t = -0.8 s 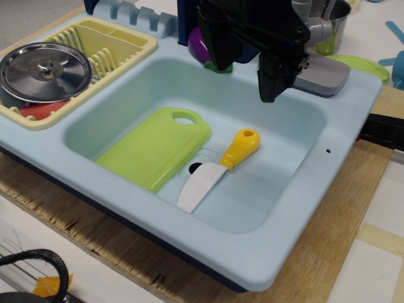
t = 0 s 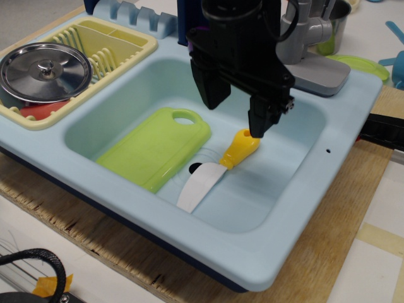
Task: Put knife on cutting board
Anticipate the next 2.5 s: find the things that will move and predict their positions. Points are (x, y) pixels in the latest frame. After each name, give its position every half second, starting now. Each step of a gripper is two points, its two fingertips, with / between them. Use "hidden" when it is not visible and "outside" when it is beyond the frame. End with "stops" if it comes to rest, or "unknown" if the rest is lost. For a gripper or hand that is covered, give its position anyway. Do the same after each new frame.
toy knife with yellow handle: (217, 170) (217, 170) (217, 169) (202, 156) (179, 136) (160, 119)
black robot gripper: (211, 109)/(256, 137) (207, 132)/(249, 157) (213, 149)/(245, 168) (207, 141)/(231, 154) (187, 121)/(210, 134) (171, 105)/(193, 118)

